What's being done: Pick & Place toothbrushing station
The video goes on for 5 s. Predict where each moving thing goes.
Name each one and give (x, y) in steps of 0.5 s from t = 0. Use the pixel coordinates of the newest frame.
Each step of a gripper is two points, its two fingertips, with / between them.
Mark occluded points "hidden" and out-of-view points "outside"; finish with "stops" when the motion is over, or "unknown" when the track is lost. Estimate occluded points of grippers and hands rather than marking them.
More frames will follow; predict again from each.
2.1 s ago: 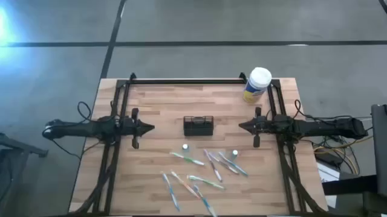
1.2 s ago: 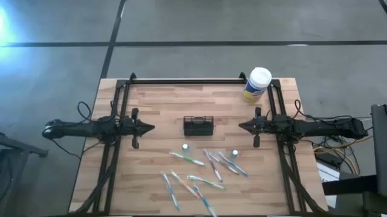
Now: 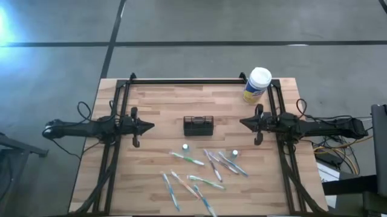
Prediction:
robot's right gripper: (239, 121)/(239, 121) (235, 116)/(235, 116) (232, 117)/(232, 117) (240, 133)/(240, 132) (231, 153)/(232, 152) (229, 156)/(236, 149) (232, 155)/(239, 149) (233, 156)/(239, 150) (232, 157)/(239, 151) (232, 157)/(237, 152) (233, 156)/(236, 153)

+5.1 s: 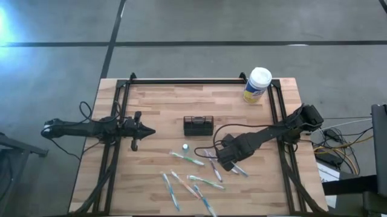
small teal toothpaste tube with white cap: hidden hidden (224, 151) hidden hidden (230, 151) hidden hidden (210, 148) (215, 154) (214, 151)
robot's left gripper: (155, 132)/(155, 133) (155, 132)/(155, 133) (155, 133)/(155, 134) (155, 133)/(155, 134) (155, 133)/(155, 134) (155, 133)/(155, 134) (155, 133)/(155, 134) (155, 133)/(155, 134) (155, 132)/(154, 134) (161, 128)/(159, 139) (177, 132)/(172, 146)
robot's right gripper: (233, 156)/(236, 153) (232, 152)/(233, 150) (231, 152)/(231, 152) (220, 147)/(224, 142) (218, 149)/(222, 143) (219, 149)/(222, 144) (218, 147)/(220, 145) (208, 148)/(208, 145) (208, 150)/(208, 146) (215, 158)/(214, 153) (213, 153)/(212, 149)

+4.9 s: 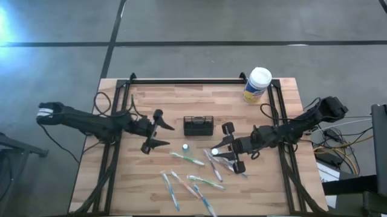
small teal toothpaste tube with white cap: (215, 152) (213, 149) (216, 156) (212, 151) (209, 148) (209, 146) (209, 143) (210, 141) (212, 138) stops
robot's left gripper: (174, 129)/(170, 143) (197, 139)/(190, 152) (210, 150)/(201, 161) (214, 145)/(206, 157) (213, 147)/(205, 158) (212, 149)/(209, 152) (212, 148)/(210, 151) (212, 145)/(211, 148) (215, 137)/(214, 140) stops
robot's right gripper: (213, 154)/(212, 150) (211, 152)/(210, 147) (213, 156)/(211, 152) (210, 151)/(209, 147) (208, 149)/(206, 145) (207, 148)/(206, 144) (207, 142)/(205, 134) (207, 137)/(210, 126) (215, 141)/(221, 132) (218, 133)/(227, 124) (224, 137)/(233, 129)

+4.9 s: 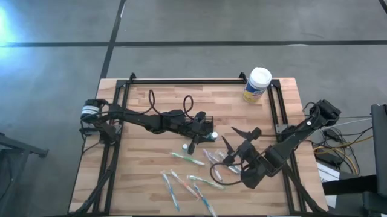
small teal toothpaste tube with white cap: (213, 136) (213, 136) (213, 137) (213, 137) (213, 137) (213, 135) (213, 134) (211, 133) (208, 132) (204, 132) (196, 132)
robot's left gripper: (215, 136)/(214, 139) (215, 136)/(214, 139) (215, 136)/(214, 140) (215, 137)/(214, 140) (215, 136)/(214, 140) (216, 133)/(215, 136) (215, 133)/(215, 136) (215, 133)/(215, 136) (209, 130)/(205, 142) (181, 130)/(177, 142) (175, 122)/(173, 134)
robot's right gripper: (223, 136)/(232, 128) (222, 148)/(229, 139) (231, 158)/(233, 147) (231, 146)/(232, 135) (217, 136)/(220, 127) (211, 135)/(214, 126) (210, 133)/(212, 128) (210, 133)/(211, 129) (212, 136)/(213, 132) (204, 134)/(204, 130) (193, 134)/(192, 130)

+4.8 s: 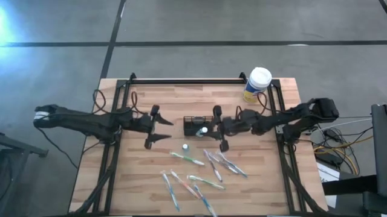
small teal toothpaste tube with white cap: (202, 131) (186, 132) (181, 130) (180, 130) stops
robot's left gripper: (172, 124)/(170, 135) (179, 123)/(176, 137) (179, 124)/(176, 137) (181, 127)/(179, 134) (181, 129)/(180, 132) (180, 128)/(180, 131) (180, 125)/(180, 128) stops
robot's right gripper: (200, 133)/(199, 129) (184, 134)/(183, 130) (179, 131)/(178, 127) (177, 131)/(176, 127) (177, 131)/(176, 126) (180, 130)/(181, 120) (189, 124)/(190, 114) (184, 126)/(184, 119) (182, 131)/(183, 119) (182, 129)/(182, 120) (181, 127)/(181, 122)

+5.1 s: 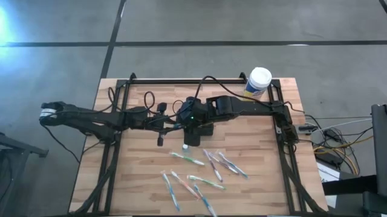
small teal toothpaste tube with white cap: (180, 127) (180, 127) (183, 126) hidden hidden (196, 123) (193, 122) hidden hidden hidden hidden
robot's left gripper: (181, 124)/(180, 127) (181, 124)/(180, 129) (175, 119)/(175, 133) (161, 121)/(160, 132) (156, 130)/(156, 130) stops
robot's right gripper: (181, 127)/(181, 123) (181, 127)/(181, 123) (184, 127)/(184, 123) (190, 128)/(190, 124) (196, 126)/(196, 123) (199, 125)/(199, 121) (196, 124)/(196, 121) (195, 128)/(195, 125) stops

